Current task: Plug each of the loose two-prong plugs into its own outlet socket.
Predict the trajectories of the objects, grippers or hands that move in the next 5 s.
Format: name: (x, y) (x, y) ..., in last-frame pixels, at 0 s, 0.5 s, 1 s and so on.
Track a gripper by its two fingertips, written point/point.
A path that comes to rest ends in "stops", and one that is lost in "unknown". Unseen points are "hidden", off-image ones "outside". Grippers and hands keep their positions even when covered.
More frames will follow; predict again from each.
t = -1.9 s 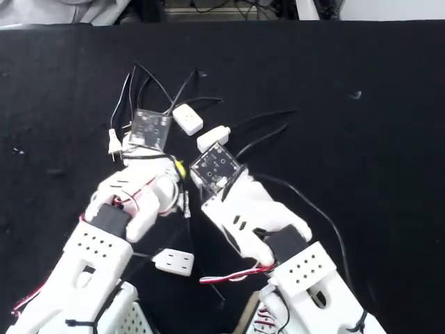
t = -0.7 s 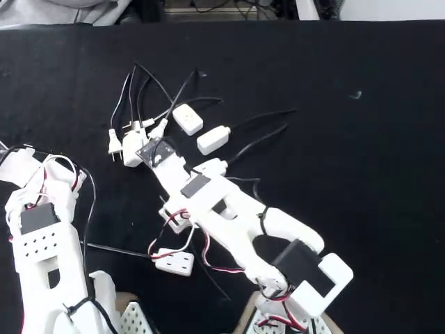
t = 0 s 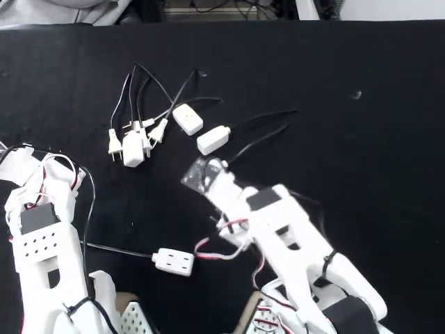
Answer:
white two-prong plug with black cord: (223, 228) (221, 229) (218, 234) (217, 236) (220, 232) (219, 230) (213, 232) (210, 232) (199, 244) (203, 247) (205, 247)
right gripper: (221, 232)/(228, 225) (220, 234)/(226, 227) (216, 238)/(223, 230) (215, 240)/(222, 232) (219, 237)/(225, 229) (217, 235)/(223, 227) (211, 236)/(217, 228) (208, 235)/(214, 226) (197, 248)/(202, 240) (202, 251)/(207, 243) (205, 252)/(210, 243)

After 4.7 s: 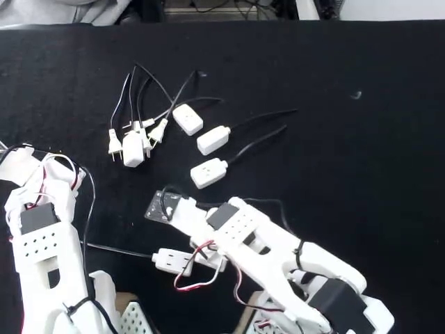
white two-prong plug with black cord: (204, 248) (206, 247) (207, 246) (207, 244) (207, 244) (207, 244) (206, 243) (205, 240) (183, 181) (181, 167) (179, 174)
left gripper: (46, 180)/(40, 178) (46, 180)/(40, 178) (46, 180)/(40, 178) (46, 180)/(40, 178) (46, 180)/(40, 178) (46, 180)/(40, 178) (46, 180)/(40, 178) (46, 180)/(40, 178) (85, 152)/(75, 154) (113, 148)/(102, 143) (144, 148)/(136, 147)
right gripper: (204, 253)/(209, 244) (206, 252)/(210, 243) (207, 251)/(211, 242) (207, 249)/(211, 241) (207, 249)/(211, 241) (207, 249)/(211, 241) (206, 247)/(210, 239) (205, 244)/(209, 236) (182, 185)/(188, 178) (180, 172)/(187, 166) (178, 179)/(185, 173)

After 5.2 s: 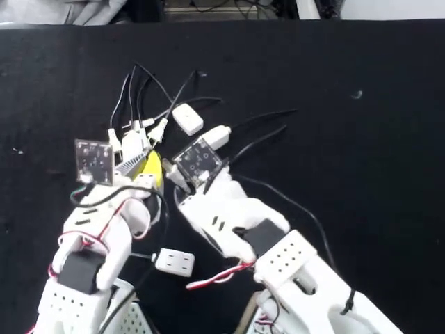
white two-prong plug with black cord: (177, 177) (180, 180) (183, 183) (184, 184) hidden (197, 182) (205, 207) (191, 239) (191, 242) (194, 246) (207, 241)
left gripper: (154, 151)/(147, 151) (165, 159)/(158, 158) (173, 166)/(167, 163) (169, 164)/(163, 162) (165, 163)/(159, 161) (115, 153)/(108, 154) (87, 192)/(80, 192) (90, 219)/(83, 219) stops
right gripper: (175, 182)/(182, 175) (178, 184)/(185, 178) (180, 186)/(187, 180) (180, 189)/(187, 182) (177, 196)/(184, 189) (192, 187)/(198, 180) (204, 211)/(208, 203) (191, 243)/(194, 235) (191, 247)/(195, 239) (194, 251)/(199, 243) (205, 244)/(213, 234)

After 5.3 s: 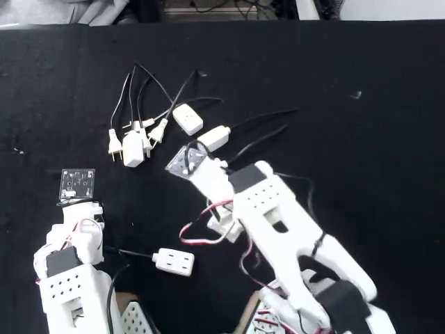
white two-prong plug with black cord: (224, 228) (241, 225) (239, 228) (238, 229) (236, 228) (235, 223) (234, 215) (209, 196) (174, 186) stops
left gripper: (90, 219)/(83, 219) (90, 219)/(83, 219) (90, 219)/(83, 219) (90, 219)/(83, 219) (90, 219)/(83, 219) (90, 219)/(83, 219) (90, 219)/(83, 219) (93, 193)/(86, 193) (121, 157)/(114, 157) (152, 157)/(146, 157) (152, 162)/(146, 163)
right gripper: (218, 228)/(231, 217) (230, 212)/(245, 202) (233, 229)/(244, 217) (234, 235)/(242, 223) (234, 234)/(241, 224) (234, 228)/(239, 220) (233, 220)/(238, 211) (209, 201)/(214, 193) (174, 191)/(179, 183) stops

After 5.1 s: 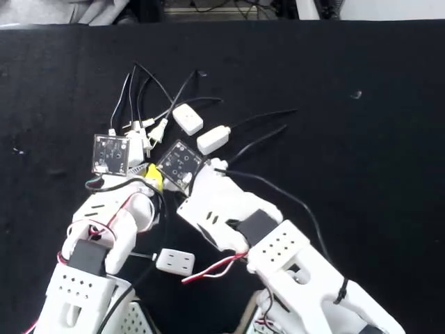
white two-prong plug with black cord: (172, 185) (168, 180) (165, 180) (169, 182) (172, 184) hidden hidden hidden (194, 235) (194, 236) (193, 240)
left gripper: (152, 164)/(146, 164) (145, 164)/(139, 164) (138, 161)/(131, 161) (147, 165)/(141, 164) (156, 169)/(150, 167) (162, 171)/(155, 168) (165, 170)/(158, 167) (160, 168)/(153, 166) (130, 165)/(123, 163) (127, 161)/(120, 159) (127, 161)/(120, 159)
right gripper: (172, 190)/(177, 182) (168, 184)/(173, 176) (165, 184)/(170, 176) (168, 186)/(173, 178) (171, 188)/(175, 180) (174, 190)/(180, 181) (177, 192)/(186, 182) (182, 191)/(194, 180) (193, 193)/(207, 180) (196, 243)/(206, 227) (194, 247)/(202, 233)

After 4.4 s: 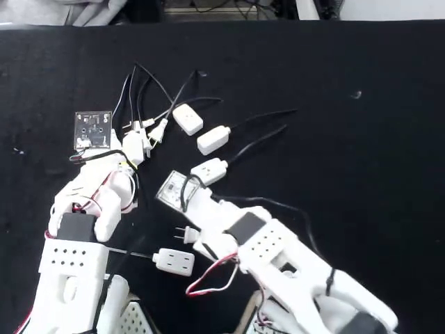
white two-prong plug with black cord: (194, 235) (193, 240) (192, 244) (191, 248) (186, 224) (182, 200) (178, 182) stops
left gripper: (127, 161)/(120, 159) (127, 161)/(120, 159) (127, 161)/(120, 159) (127, 161)/(120, 159) (126, 162)/(119, 161) (124, 163)/(117, 162) (132, 160)/(125, 161) (151, 152)/(146, 154) (162, 158)/(156, 160) stops
right gripper: (196, 242)/(207, 226) (194, 246)/(203, 232) (192, 250)/(199, 238) (191, 253)/(195, 244) (186, 229)/(191, 220) (182, 205)/(187, 197) (178, 187)/(183, 179) stops

